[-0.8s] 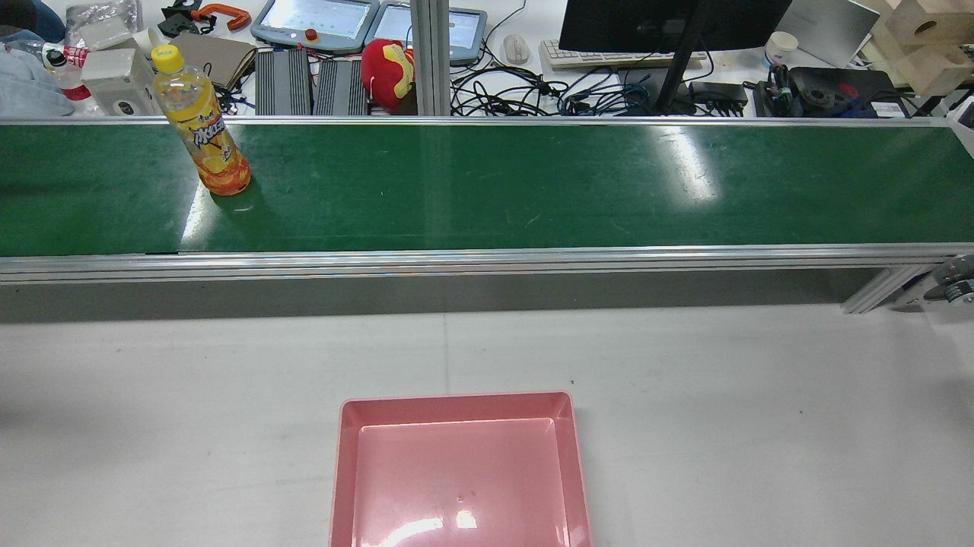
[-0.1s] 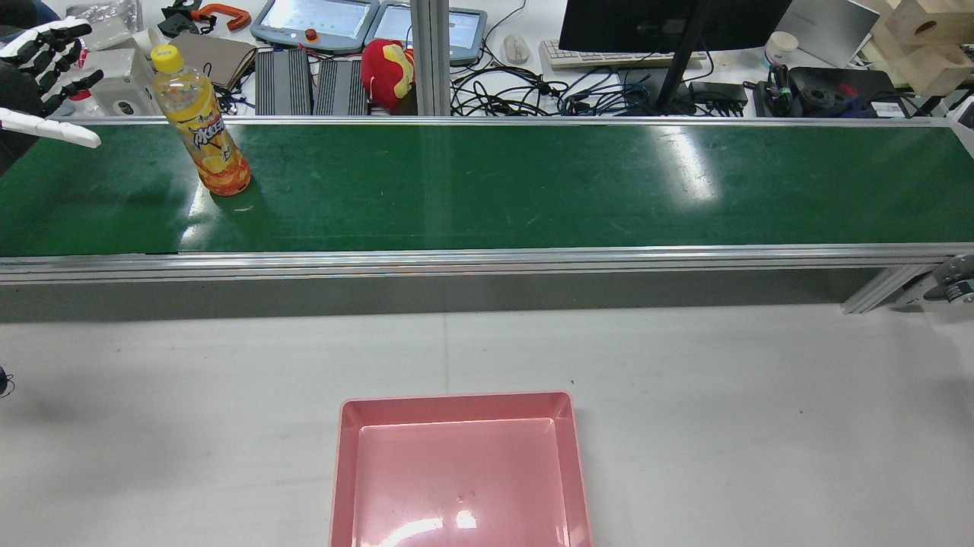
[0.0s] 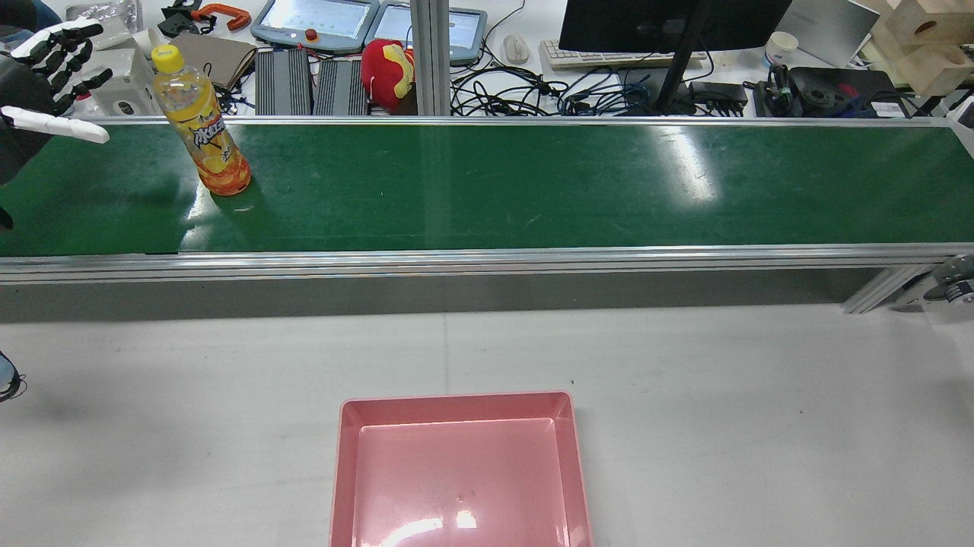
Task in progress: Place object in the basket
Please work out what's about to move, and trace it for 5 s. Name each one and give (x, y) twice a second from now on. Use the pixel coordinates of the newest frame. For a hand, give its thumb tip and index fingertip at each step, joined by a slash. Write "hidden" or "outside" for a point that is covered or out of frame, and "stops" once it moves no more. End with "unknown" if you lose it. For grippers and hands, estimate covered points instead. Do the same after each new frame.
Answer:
orange juice bottle with yellow cap: (202, 126) (202, 126) (202, 126) (202, 126) (202, 126) (208, 123) (212, 118) (240, 127) (315, 200) (394, 337) (409, 438)
five-fingered robot hand: (105, 137)/(100, 27) (166, 135)/(167, 39) (187, 142)/(191, 53) (204, 138)/(208, 53) (216, 131)/(219, 47) (232, 117)/(235, 66) (241, 108)/(241, 80) (272, 116)/(275, 94) (347, 193)/(355, 174) (431, 340)/(441, 310) (452, 467)/(464, 409)

